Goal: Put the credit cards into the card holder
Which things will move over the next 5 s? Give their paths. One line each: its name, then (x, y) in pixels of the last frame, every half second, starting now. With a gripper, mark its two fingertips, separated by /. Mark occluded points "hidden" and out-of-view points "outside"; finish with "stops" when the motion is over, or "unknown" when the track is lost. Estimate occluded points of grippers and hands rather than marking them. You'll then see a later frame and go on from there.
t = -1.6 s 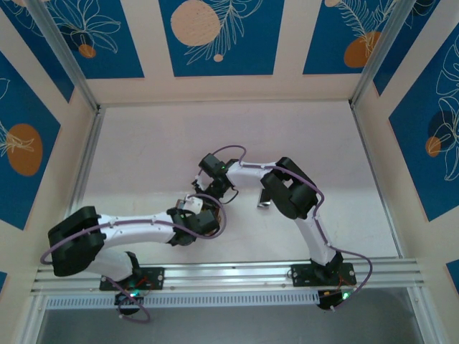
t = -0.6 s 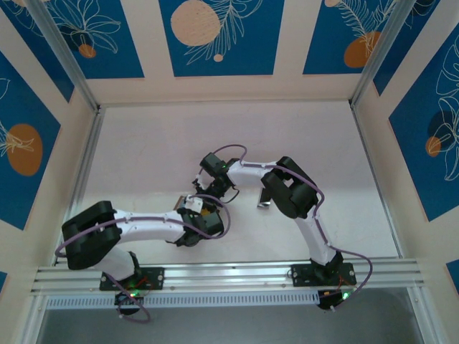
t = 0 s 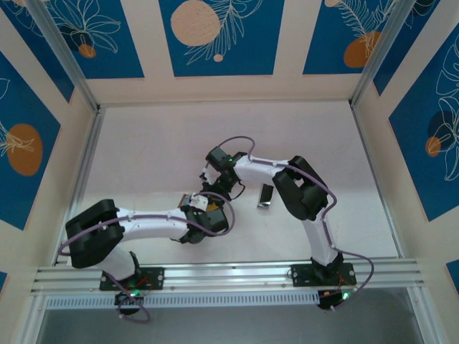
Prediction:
brown card holder with blue sleeves: (199, 213) (199, 213) (199, 213) (199, 213) (201, 212) (210, 207) (214, 205) (214, 205) (214, 205) (214, 203) (213, 201)
robot's left gripper: (187, 219)/(187, 219) (201, 216)/(201, 216) (201, 219)/(201, 219) (180, 213)/(180, 213) (174, 215)/(174, 215) (186, 214)/(186, 214) (195, 205)/(195, 205) (196, 206)/(196, 206) (196, 206)/(196, 206) (196, 207)/(196, 207) (186, 203)/(197, 203)
robot's right gripper: (200, 209)/(205, 209) (215, 198)/(219, 199) (214, 204)/(219, 205) (216, 208)/(219, 208) (219, 223)/(220, 223) (233, 207)/(233, 207) (233, 197)/(233, 197) (227, 194)/(227, 194) (217, 200)/(218, 200) (206, 200)/(207, 201) (207, 200)/(208, 201)

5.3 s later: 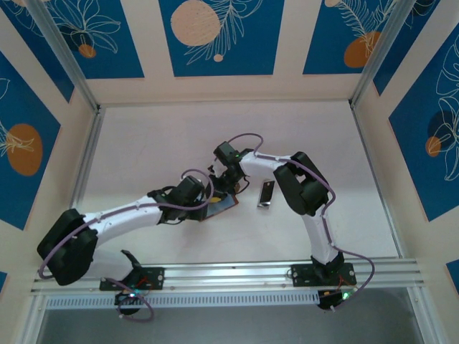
robot's left gripper: (192, 208)/(203, 209) (199, 208)/(205, 209) (205, 207)/(205, 207) (214, 202)/(214, 202) (224, 201)/(224, 201) (207, 203)/(210, 203) (190, 204)/(197, 203) (196, 203)/(203, 203) (206, 201)/(211, 201) (190, 192)/(195, 192) (196, 199)/(201, 199)
robot's right gripper: (207, 200)/(209, 200) (207, 200)/(208, 201) (210, 199)/(211, 199) (228, 189)/(230, 189) (231, 195)/(233, 196) (230, 196)/(232, 196) (229, 197)/(231, 197) (232, 194)/(234, 194) (226, 194)/(228, 194) (217, 203)/(219, 203) (212, 206)/(214, 206)

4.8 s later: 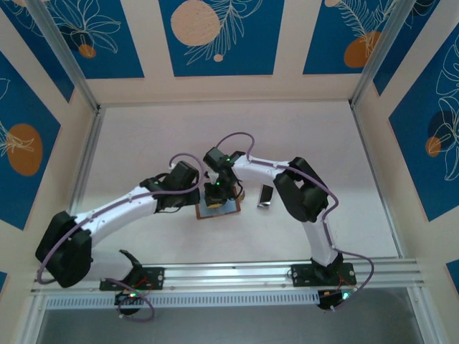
robot's left gripper: (190, 195)/(195, 195) (200, 199)/(203, 198) (200, 196)/(203, 196) (208, 199)/(210, 199) stops
robot's right gripper: (210, 206)/(211, 206) (217, 198)/(219, 198) (248, 183)/(251, 184) (271, 186)/(275, 188) (270, 190)/(274, 191) (268, 190)/(271, 191) (266, 189)/(268, 190) (265, 189)/(266, 189) (269, 185)/(269, 185) (267, 188)/(269, 188) (266, 188)/(269, 189)

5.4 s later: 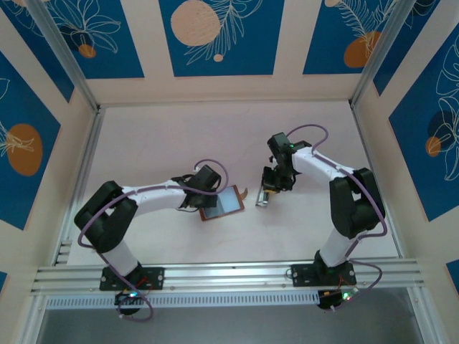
black credit card: (263, 188) (245, 184) (232, 185) (223, 190) (215, 194) (213, 197) (208, 204) (208, 205) (210, 206) (212, 207) (214, 207)
robot's left gripper: (208, 200)/(211, 200) (207, 201)/(210, 201) (202, 204)/(205, 204) (199, 205)/(201, 205) (199, 205)/(202, 205) (199, 205)/(202, 205) (198, 201)/(202, 201) (186, 211)/(187, 211) stops
robot's right gripper: (267, 190)/(268, 191) (256, 181)/(256, 181) (227, 190)/(227, 190) (217, 193)/(217, 193) (214, 193)/(214, 193) (212, 199)/(212, 199) (210, 205)/(211, 205) (209, 205)/(209, 205) (211, 207)/(211, 207) (216, 210)/(216, 210) (216, 209)/(216, 209)

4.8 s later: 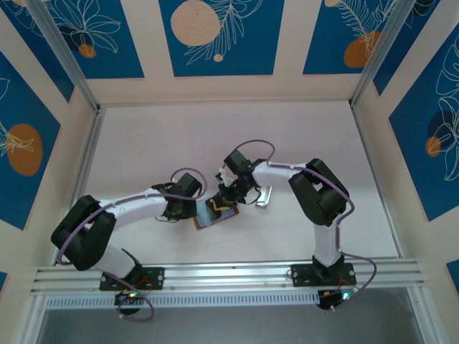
robot's left gripper: (187, 212)/(187, 212) (197, 201)/(198, 201) (200, 205)/(200, 205) (199, 204)/(199, 203) (199, 203)/(199, 203) (199, 203)/(199, 203) (199, 203)/(199, 203) (198, 202)/(199, 202) (190, 202)/(193, 202) (188, 212)/(189, 212) (189, 212)/(190, 212)
robot's right gripper: (216, 209)/(216, 209) (215, 208)/(215, 208) (214, 206)/(214, 206) (216, 205)/(216, 205) (218, 208)/(218, 208) (221, 211)/(221, 211) (218, 211)/(218, 211) (212, 212)/(212, 212) (211, 210)/(215, 211) (213, 210)/(222, 209) (213, 209)/(226, 207)

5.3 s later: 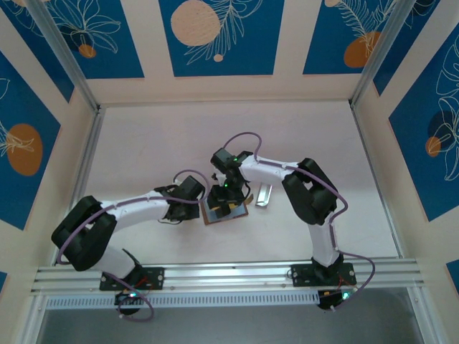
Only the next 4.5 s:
robot's left gripper: (189, 212)/(190, 212) (189, 212)/(190, 212) (189, 212)/(190, 212) (189, 212)/(190, 212) (190, 212)/(191, 212) (201, 200)/(201, 200) stops
robot's right gripper: (214, 209)/(227, 207) (217, 209)/(231, 205) (214, 212)/(229, 206) (211, 210)/(227, 207) (214, 208)/(228, 205) (216, 206)/(228, 205) (217, 205)/(226, 205) (214, 207)/(223, 207) (214, 204)/(225, 204) (239, 194)/(251, 192)

